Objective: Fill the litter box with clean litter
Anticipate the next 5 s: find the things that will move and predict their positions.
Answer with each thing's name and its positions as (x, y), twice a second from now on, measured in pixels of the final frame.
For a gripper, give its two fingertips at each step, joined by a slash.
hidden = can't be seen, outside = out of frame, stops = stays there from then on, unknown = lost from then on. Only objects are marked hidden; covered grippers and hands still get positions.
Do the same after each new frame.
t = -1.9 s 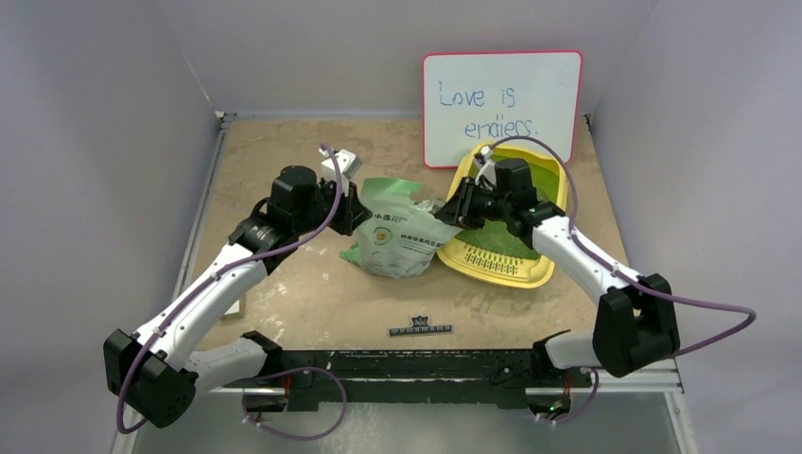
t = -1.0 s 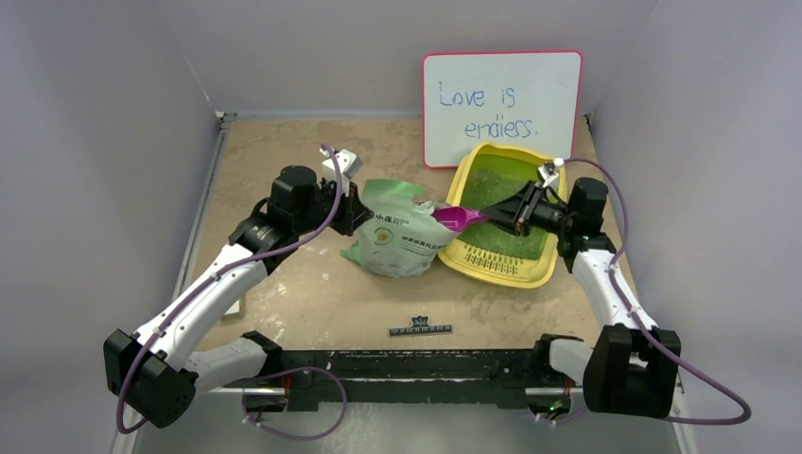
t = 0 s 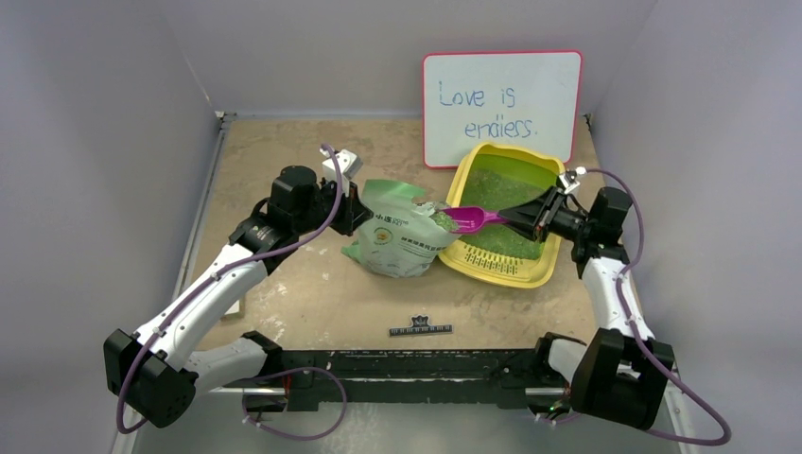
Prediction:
magenta litter scoop: (475, 219) (471, 222) (466, 224) (470, 224) (479, 221) (489, 206) (523, 183) (548, 174) (563, 169) (554, 161) (546, 161)
robot's right gripper: (499, 213)/(499, 217) (490, 215)/(490, 219) (492, 220)/(491, 225) (500, 218)/(500, 222) (512, 216)/(511, 221) (524, 205)/(522, 210) (559, 182)/(557, 188) (581, 167)/(582, 172) (588, 166)/(590, 171) (573, 153)/(578, 159) (578, 151)/(584, 156)

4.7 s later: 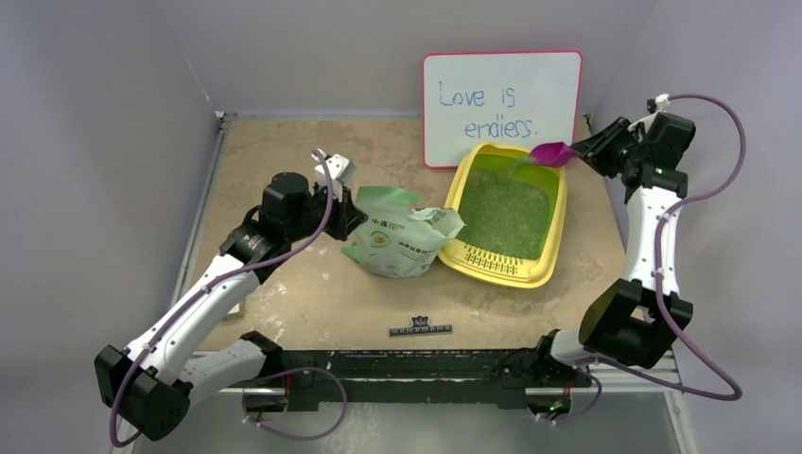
magenta litter scoop: (556, 154) (537, 167) (518, 180) (509, 188) (530, 177) (520, 177) (509, 179) (494, 189) (478, 197) (466, 200) (459, 206)
robot's right gripper: (575, 147)/(580, 152) (582, 154)/(587, 159) (531, 168)/(538, 171) (511, 175)/(519, 177) (529, 164)/(537, 166) (507, 159)/(514, 161) (520, 166)/(527, 169) (512, 188)/(519, 190) (497, 184)/(503, 186) (489, 189)/(494, 190) (483, 191)/(488, 192)

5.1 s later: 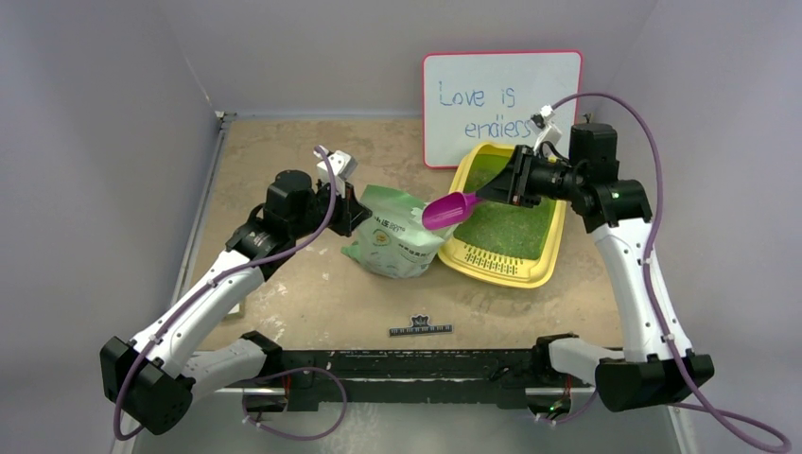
magenta litter scoop: (456, 208) (455, 209) (460, 213) (445, 220) (435, 219) (428, 219) (431, 221) (427, 222) (434, 221) hidden hidden
robot's right gripper: (477, 193)/(482, 194) (475, 195)/(480, 196) (480, 196)/(487, 197) (441, 211)/(449, 211) (424, 212)/(431, 211) (418, 213)/(425, 211) (428, 209)/(435, 208) (424, 212)/(431, 211) (434, 207)/(443, 206) (420, 220)/(427, 218) (412, 220)/(419, 219)

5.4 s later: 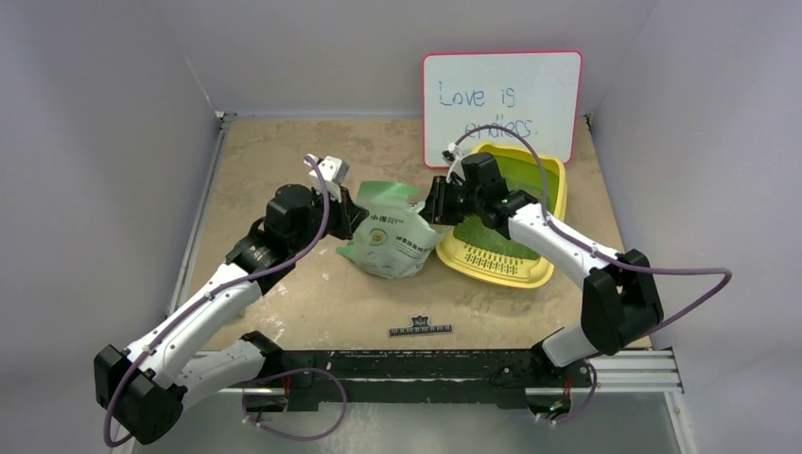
magenta litter scoop: hidden (425, 221) (435, 227) (456, 228) (460, 227) (456, 226) (456, 228) (461, 225) (468, 222) (476, 224) (483, 223)
robot's right gripper: (412, 220)/(418, 221) (422, 212)/(425, 214) (453, 219)/(455, 222) (478, 221)/(478, 225) (482, 220)/(481, 225) (476, 218)/(476, 222) (474, 222)/(474, 228) (481, 219)/(480, 224) (489, 217)/(488, 223) (500, 221)/(498, 227) (509, 221)/(508, 226)

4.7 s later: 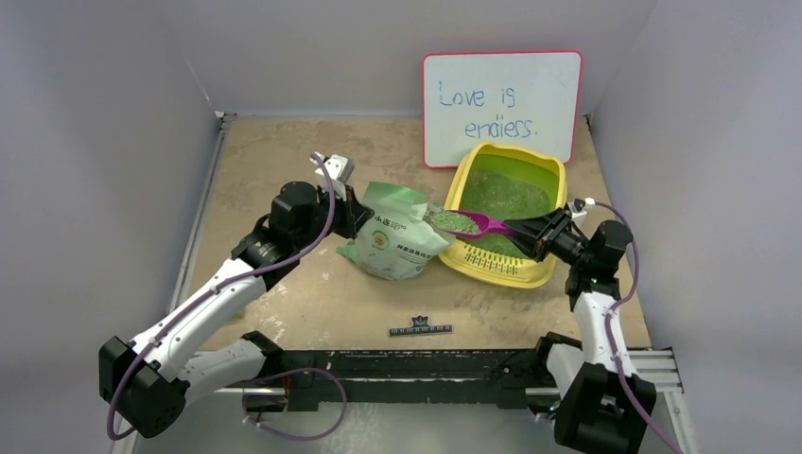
magenta litter scoop: (480, 225) (489, 220) (508, 207) (530, 190) (546, 180) (563, 172) (549, 167) (541, 189) (537, 219) (556, 220) (536, 206)
robot's right gripper: (504, 222)/(502, 227) (516, 220)/(514, 225) (536, 207)/(533, 212) (557, 191)/(555, 196) (571, 178)/(571, 184) (588, 166)/(589, 172) (573, 158)/(575, 164) (554, 185)/(556, 191) (553, 213)/(557, 218) (574, 215)/(579, 221) (563, 185)/(570, 189)

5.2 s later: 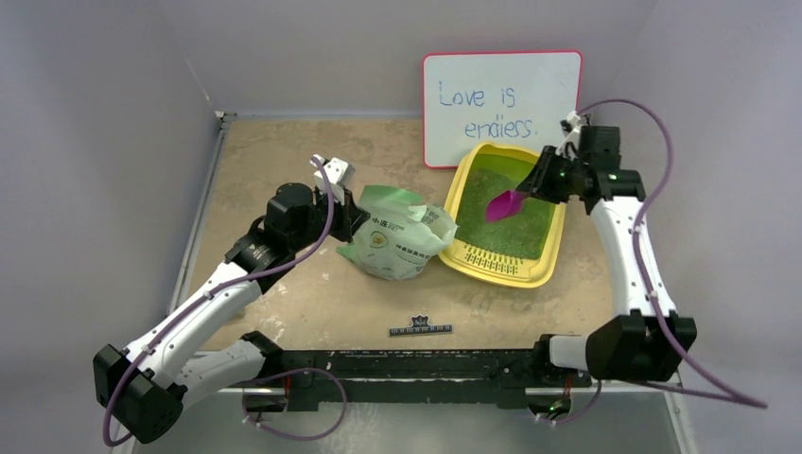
magenta litter scoop: (509, 203) (523, 187) (534, 174) (532, 174) (531, 174) (522, 194) (512, 214) (519, 232) (491, 259) (473, 291) (473, 299)
robot's right gripper: (519, 188)/(526, 191) (517, 199)/(525, 200) (529, 154)/(537, 156) (499, 152)/(507, 154) (529, 160)/(537, 161) (520, 157)/(529, 159) (522, 198)/(530, 200) (536, 230)/(544, 232) (514, 243)/(521, 245) (488, 285)/(494, 288) (490, 290)/(495, 294)

